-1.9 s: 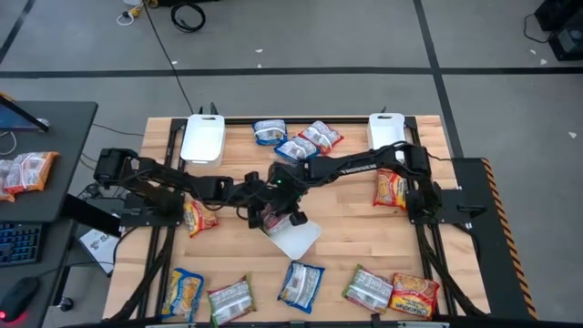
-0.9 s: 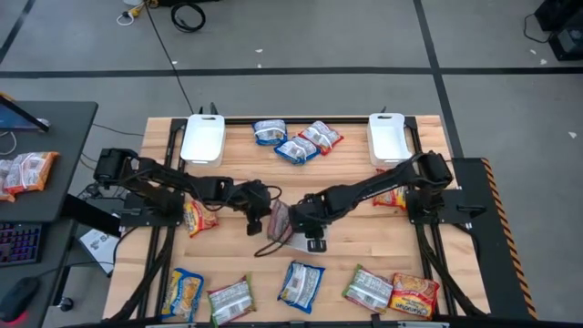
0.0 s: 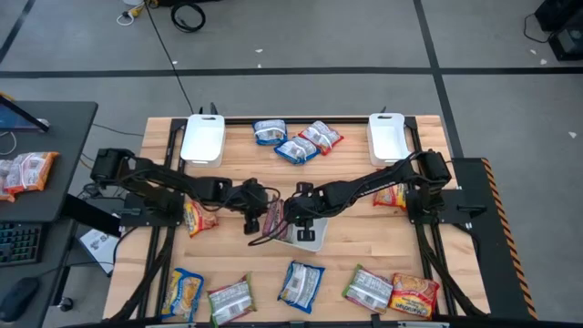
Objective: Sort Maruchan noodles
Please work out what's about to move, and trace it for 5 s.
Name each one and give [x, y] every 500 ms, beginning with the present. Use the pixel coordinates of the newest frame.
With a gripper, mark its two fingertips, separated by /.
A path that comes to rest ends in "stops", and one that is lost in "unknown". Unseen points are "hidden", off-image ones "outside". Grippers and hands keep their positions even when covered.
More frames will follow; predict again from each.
white plastic bin: [297, 227] [297, 225] [297, 224] [297, 224] [297, 224] [296, 221] [291, 210] stops
robot's left gripper: [268, 209]/[268, 212] [246, 222]/[247, 228] [250, 242]/[249, 249] [249, 269]/[245, 277] [239, 301]/[234, 310] [241, 305]/[237, 313] [234, 326]/outside outside [229, 325]/outside [227, 308]/[229, 317] [234, 308]/[234, 309]
robot's right gripper: [295, 218]/[295, 211] [300, 220]/[300, 213] [310, 281]/[307, 272] [307, 257]/[307, 249] [299, 271]/[299, 263] [309, 256]/[310, 248] [301, 244]/[302, 236] [298, 265]/[298, 256] [298, 265]/[298, 256] [300, 269]/[300, 261] [300, 272]/[300, 264]

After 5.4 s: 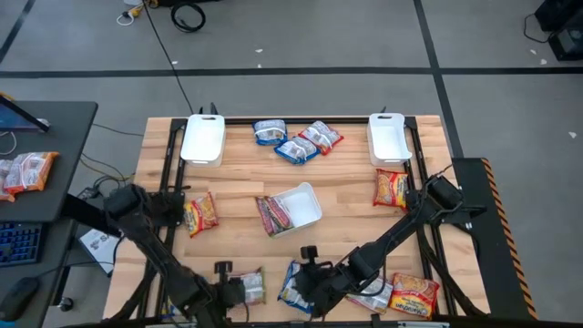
green and pink noodle packet: [242, 289] [265, 275] [279, 266] [282, 267] [277, 280] [245, 298] [244, 297] [254, 288] [265, 277] [270, 262] [289, 228]
robot's left gripper: [241, 292]/[241, 293] [261, 278]/[261, 279] [275, 265]/[275, 265] [277, 270]/[277, 271] [266, 279]/[266, 280] [232, 295]/[231, 295] [227, 291]/[227, 291] [234, 285]/[234, 285] [250, 270]/[250, 270] [258, 261]/[255, 267] [240, 207]/[241, 223]
robot's right gripper: [292, 288]/[290, 279] [287, 303]/[284, 286] [291, 285]/[289, 265] [319, 264]/[322, 247] [303, 278]/[307, 259] [285, 288]/[284, 267] [272, 290]/[266, 262] [265, 292]/[262, 267] [261, 281]/[257, 259] [259, 274]/[256, 263] [290, 207]/[294, 198]

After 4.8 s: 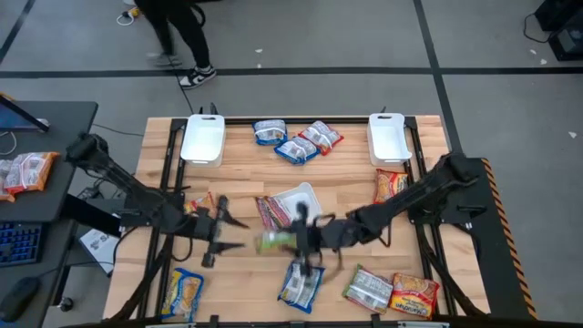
white plastic bin: [292, 210] [292, 210] [293, 212] [303, 215] [306, 212] [308, 210] stops
green and pink noodle packet: [268, 216] [268, 216] [268, 217] [278, 220] [282, 220] [283, 219] [284, 218] [283, 216] stops
green and pink noodle packet: [280, 213] [280, 213] [279, 214] [288, 217] [292, 216] [294, 216] [295, 215] [294, 213] stops
green and pink noodle packet: [277, 242] [308, 207] [301, 213] [301, 216] [302, 214] [308, 211] [309, 210] [308, 210] stops
robot's left gripper: [249, 223]/[247, 240] [244, 218]/[247, 232] [262, 217]/[267, 229] [276, 219]/[278, 232] [275, 221]/[277, 234] [276, 221]/[278, 234] [275, 216]/[278, 229] [275, 217]/[278, 230] [275, 218]/[278, 231] [275, 214]/[278, 227] [283, 215]/[285, 228]
robot's right gripper: [273, 241]/[273, 230] [306, 206]/[311, 199] [301, 217]/[308, 212] [299, 220]/[308, 215] [293, 217]/[305, 207] [296, 206]/[306, 196] [303, 202]/[303, 188] [310, 219]/[318, 206] [303, 213]/[312, 203] [307, 208]/[309, 206] [310, 215]/[313, 214]

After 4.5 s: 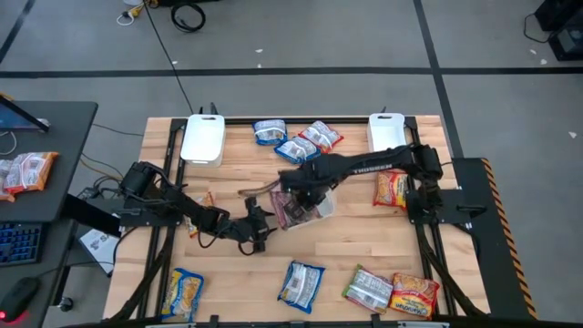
white plastic bin: [305, 206] [307, 207] [309, 208] [312, 209] [312, 209] [301, 212] [290, 215] stops
green and pink noodle packet: [281, 210] [283, 212] [285, 215] [287, 218] [287, 218] [277, 219] [266, 219] stops
green and pink noodle packet: [291, 208] [293, 210] [295, 212] [297, 214] [297, 214] [289, 216] [277, 218] stops
green and pink noodle packet: [303, 206] [305, 207] [306, 209] [308, 210] [308, 210] [302, 213] [291, 216] stops
green and pink noodle packet: [368, 289] [368, 289] [368, 289] [368, 289] [368, 289] [368, 289] [368, 289] [368, 289] [368, 287] [355, 280] [345, 268]
robot's left gripper: [275, 214]/[278, 227] [283, 215]/[285, 228] [286, 218]/[287, 232] [271, 217]/[273, 230] [258, 223]/[262, 236] [260, 227]/[263, 241] [259, 229]/[261, 243] [250, 250]/[251, 265] [240, 262]/[241, 276] [245, 262]/[245, 277] [244, 265]/[243, 281]
robot's right gripper: [307, 208]/[309, 206] [310, 215]/[313, 214] [306, 215]/[311, 213] [303, 204]/[313, 196] [342, 183]/[352, 169] [331, 209]/[341, 198] [324, 255]/[330, 239] [353, 302]/[346, 284] [373, 307]/[362, 293] [351, 289]/[351, 288] [344, 263]/[344, 263]

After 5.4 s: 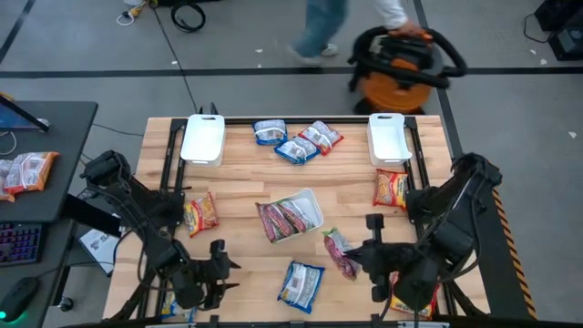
green and pink noodle packet: [342, 253] [372, 279] [367, 262] [360, 254] [359, 250] [358, 251] [356, 254] [353, 257] [350, 257] [347, 257] [345, 256]
robot's right gripper: [343, 253]/[343, 253] [360, 286]/[360, 286] [361, 249]/[362, 249] [343, 238]/[349, 233] [380, 254]/[376, 247] [383, 246]/[379, 239] [361, 305]/[358, 298] [374, 254]/[372, 246] [360, 293]/[358, 286] [322, 265]/[322, 256] [329, 260]/[332, 248]

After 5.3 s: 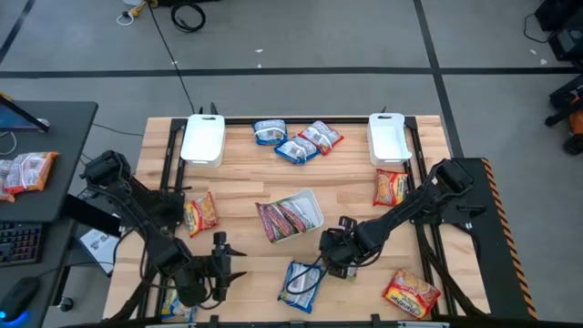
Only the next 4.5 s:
green and pink noodle packet: [344, 256] [341, 246] [307, 214] stops
robot's left gripper: [247, 257]/[247, 273] [250, 253]/[250, 270] [252, 251]/[253, 267] [252, 246]/[253, 262] [252, 245]/[254, 261] [251, 246]/[253, 261] [240, 234]/[244, 247] [255, 226]/[258, 240] [261, 224]/[263, 238] [260, 223]/[262, 237]
robot's right gripper: [333, 252]/[335, 244] [326, 247]/[326, 247] [306, 213]/[306, 212] [301, 202]/[301, 202] [293, 207]/[293, 207] [293, 206]/[292, 201] [311, 211]/[309, 202] [310, 219]/[307, 211] [302, 223]/[300, 215] [317, 223]/[316, 215]

